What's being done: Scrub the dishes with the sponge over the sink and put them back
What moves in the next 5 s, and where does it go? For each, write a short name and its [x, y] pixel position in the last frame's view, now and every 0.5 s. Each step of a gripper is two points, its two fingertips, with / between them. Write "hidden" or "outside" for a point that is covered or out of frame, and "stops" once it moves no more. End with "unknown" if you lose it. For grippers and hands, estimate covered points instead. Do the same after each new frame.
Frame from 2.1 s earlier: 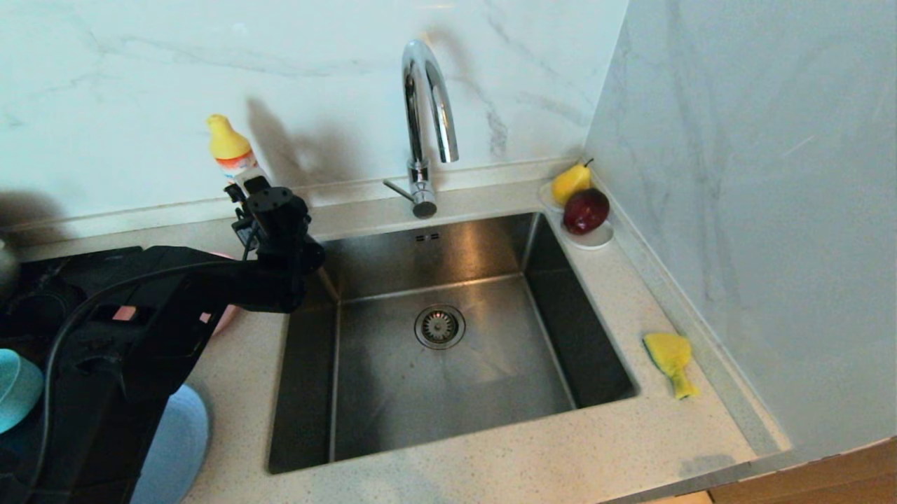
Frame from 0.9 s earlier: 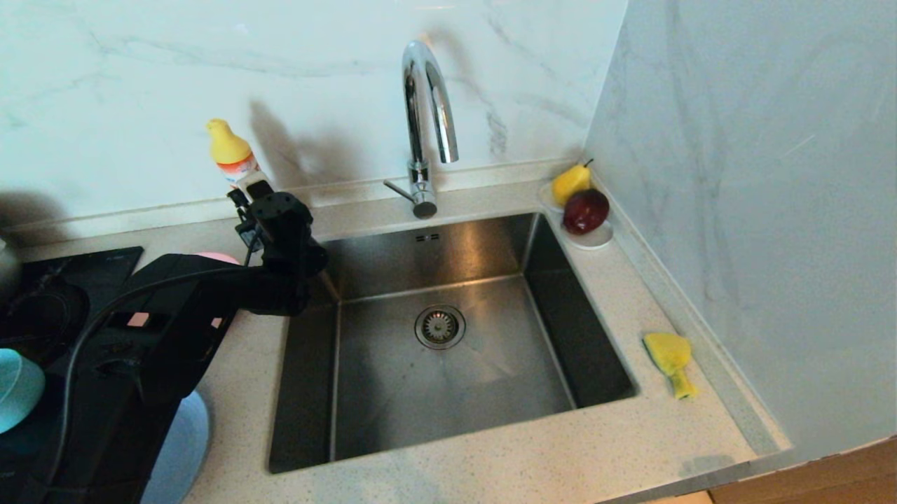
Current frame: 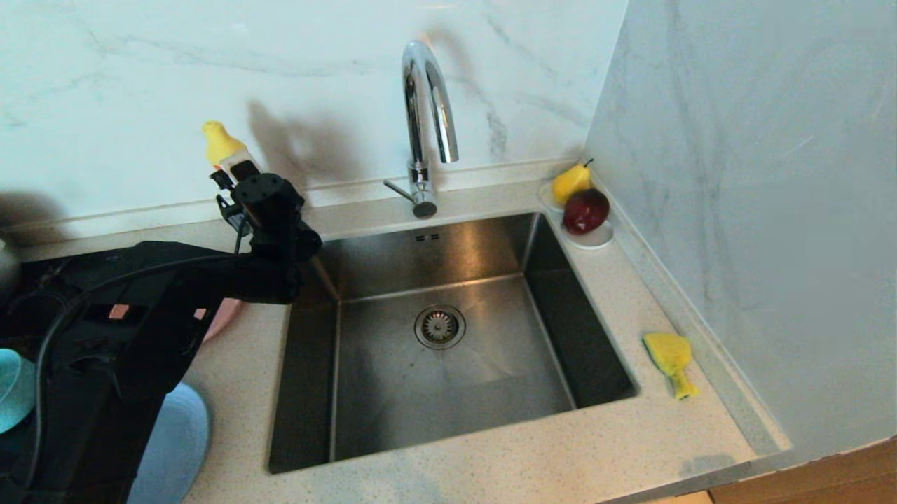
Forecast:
robot's left gripper: [220, 198]/[265, 177] [161, 135]/[222, 104] [73, 54]/[121, 34] outside outside [64, 273]/[65, 273] [195, 202]/[196, 202] [304, 186]/[305, 185] [353, 178]/[353, 178] [366, 180]/[366, 180] [378, 179]/[379, 179]

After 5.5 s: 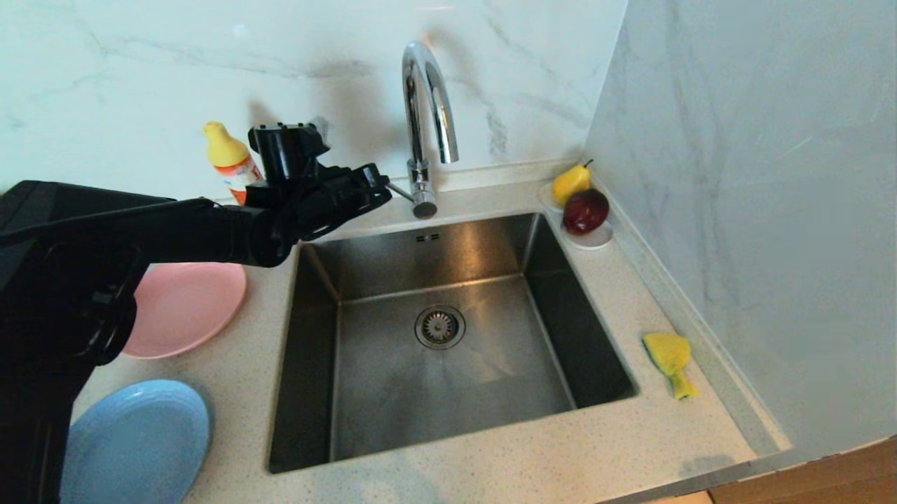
robot's left gripper: [382, 179]/[382, 179] [384, 177]/[384, 177] [386, 182]/[386, 182] [390, 196]/[390, 196] [381, 189]/[382, 189] [337, 142]/[337, 142] [216, 129]/[217, 129] outside outside outside outside

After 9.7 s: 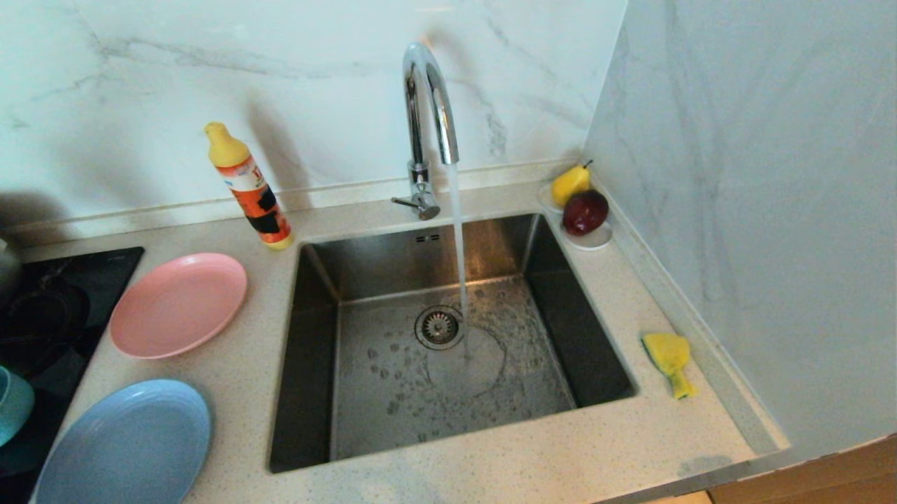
teal bowl: [1, 406] [0, 418] [0, 368] hidden [3, 251] [11, 253] [24, 260] [34, 270] [60, 286] [90, 262] [96, 258]
robot's left gripper: outside outside outside outside outside outside outside [10, 272]/[11, 271] [46, 294]/[48, 293] [69, 263]/[71, 263] [75, 259]/[77, 259]

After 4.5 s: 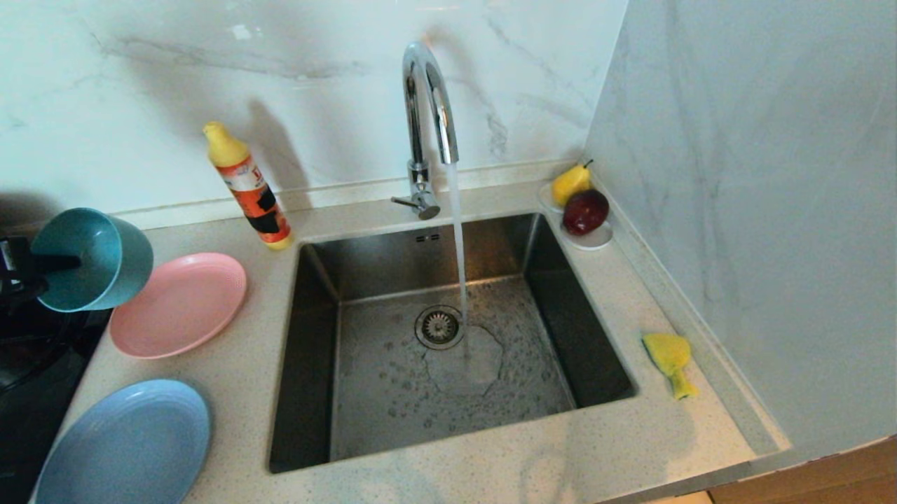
teal bowl: [92, 260] [96, 258] [96, 257] [99, 261] [100, 262] [101, 263] [102, 264] [104, 267] [117, 272] [147, 279] [177, 287]
robot's left gripper: [71, 263]/[73, 262] [75, 259]/[77, 259] [75, 259]/[77, 258] [79, 263]/[81, 263] [80, 265]/[82, 265] [80, 265]/[82, 265] [81, 266]/[83, 266] [85, 272]/[87, 271] [84, 272]/[86, 272] [112, 268]/[114, 268] [154, 286]/[156, 286]
robot's right gripper: outside outside outside outside outside outside outside [888, 271]/[888, 270] [798, 252]/[799, 251] [731, 279]/[733, 278] [715, 322]/[716, 321]

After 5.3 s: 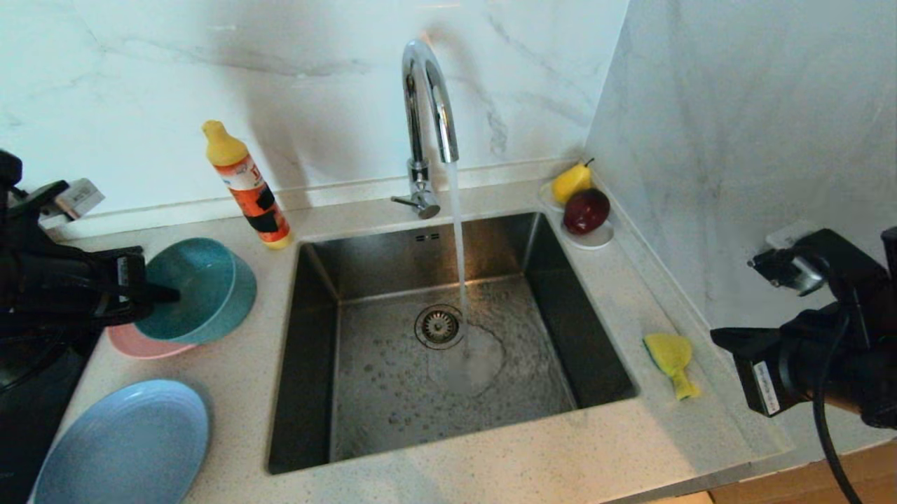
teal bowl: [193, 291] [209, 304] [225, 317] [233, 323] [240, 327] [244, 328] [244, 327] [243, 323] stops
robot's left gripper: [170, 297]/[172, 296] [189, 313]/[192, 312] [197, 328]/[199, 327] [216, 333]/[219, 332] [215, 337]/[218, 337] [216, 338]/[218, 337] [215, 337]/[217, 336] [214, 333]/[216, 332] [213, 332]/[215, 331] [214, 328]/[216, 327] [229, 332]/[231, 331]
robot's right gripper: [709, 336]/[711, 335] [697, 358]/[699, 358] [674, 381]/[712, 369] [662, 397]/[724, 382] [645, 404]/[714, 396] [640, 400]/[710, 395] [636, 391]/[705, 388] [635, 380]/[704, 379] [652, 377]/[689, 377] [671, 375]/[672, 375] [675, 373]/[676, 373]

